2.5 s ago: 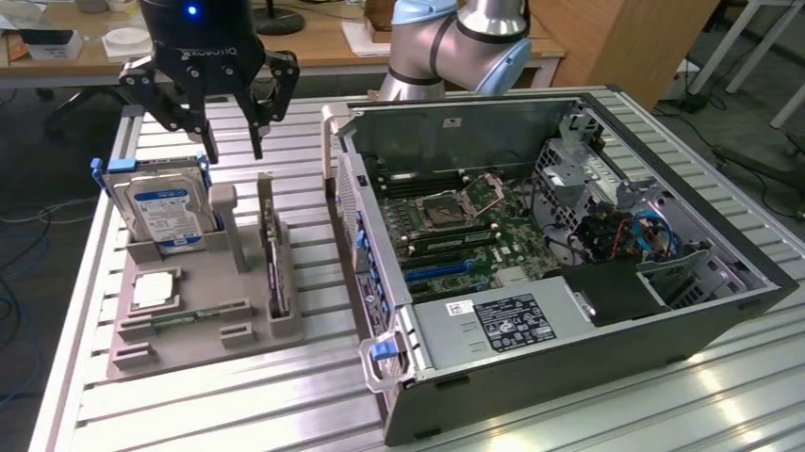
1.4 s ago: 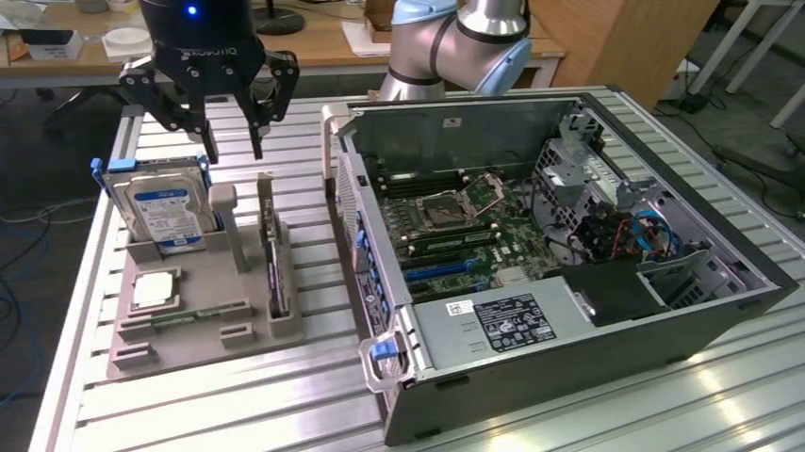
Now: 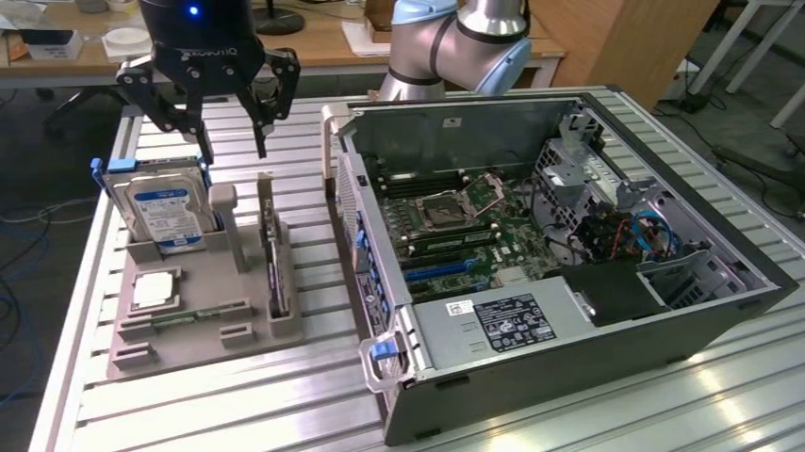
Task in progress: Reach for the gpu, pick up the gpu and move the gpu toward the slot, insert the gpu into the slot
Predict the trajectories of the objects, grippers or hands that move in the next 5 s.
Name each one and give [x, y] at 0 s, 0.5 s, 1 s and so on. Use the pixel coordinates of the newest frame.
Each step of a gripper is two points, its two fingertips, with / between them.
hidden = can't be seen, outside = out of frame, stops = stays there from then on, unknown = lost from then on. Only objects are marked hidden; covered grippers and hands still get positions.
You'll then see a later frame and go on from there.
gripper: [260, 157]/[214, 163] [261, 159]/[215, 166] [261, 162]/[215, 168] [261, 163]/[215, 170] [262, 164]/[216, 170] [262, 165]/[216, 171] [262, 166]/[216, 173] [263, 169]/[217, 176] [264, 175]/[219, 182] stops

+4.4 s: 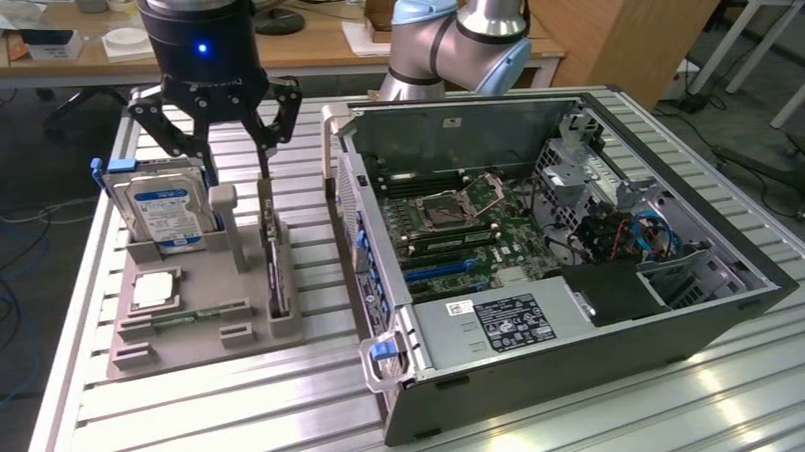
gripper: [264, 177]/[219, 183] [265, 180]/[220, 186] [265, 184]/[222, 191] [267, 190]/[223, 197] [268, 196]/[225, 203] [270, 200]/[228, 207] [272, 204]/[230, 211] [274, 210]/[232, 217] [276, 217]/[235, 224] [278, 224]/[237, 231] [279, 231]/[239, 238]

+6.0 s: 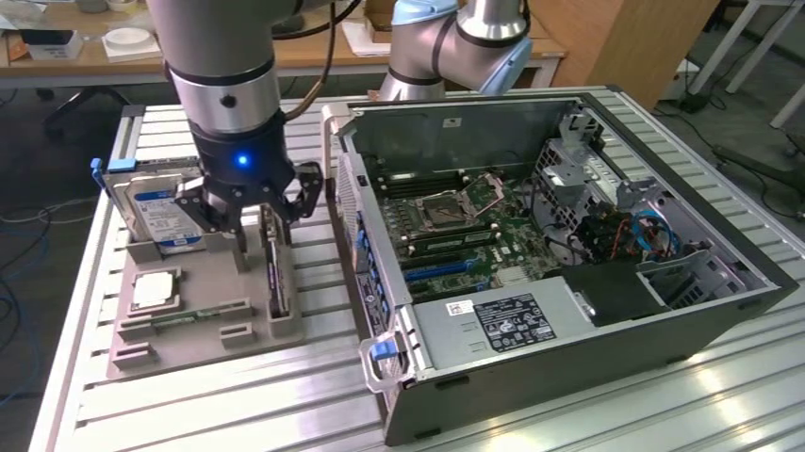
gripper: [287, 240]/[248, 247] [289, 244]/[250, 251] [290, 249]/[251, 256] [291, 257]/[253, 264] stops

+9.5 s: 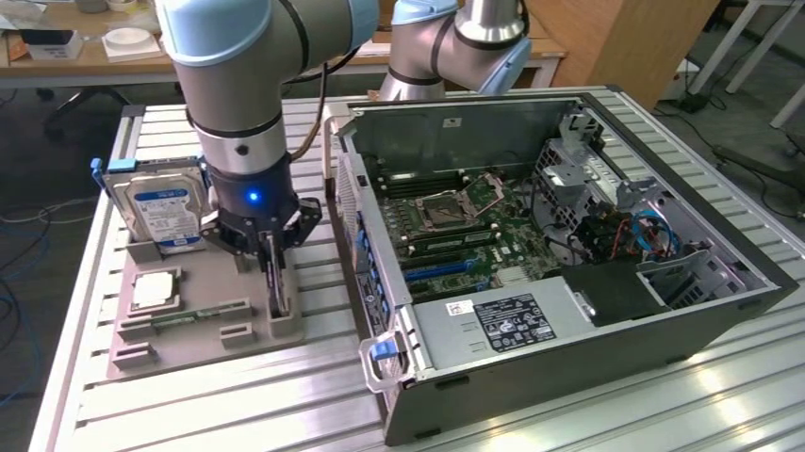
graphics card: [272, 246] [271, 242] [270, 237] [269, 232] [268, 227] [267, 221] [265, 215] [264, 208] [263, 201] [262, 195] [260, 188]
gripper: [282, 262]/[268, 264] [281, 257]/[267, 259] [280, 252]/[266, 255] [279, 247]/[265, 250] [278, 242]/[263, 244] [277, 236]/[262, 239] [275, 230]/[261, 233] [274, 224]/[259, 226] [273, 217]/[258, 220] [272, 211]/[256, 213] [271, 205]/[255, 207]

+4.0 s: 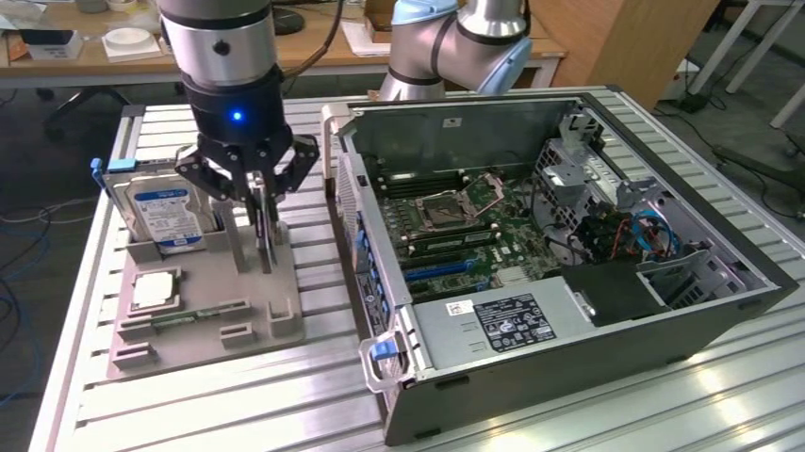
graphics card: [263, 201] [262, 195] [260, 188] [259, 182] [258, 174] [256, 167] [255, 158] [253, 149] [252, 143] stops
gripper: [273, 217]/[258, 220] [272, 211]/[256, 213] [271, 205]/[255, 207] [269, 198]/[253, 200] [268, 189]/[251, 192] [266, 181]/[249, 183] [265, 174]/[248, 176] [263, 167]/[246, 169] stops

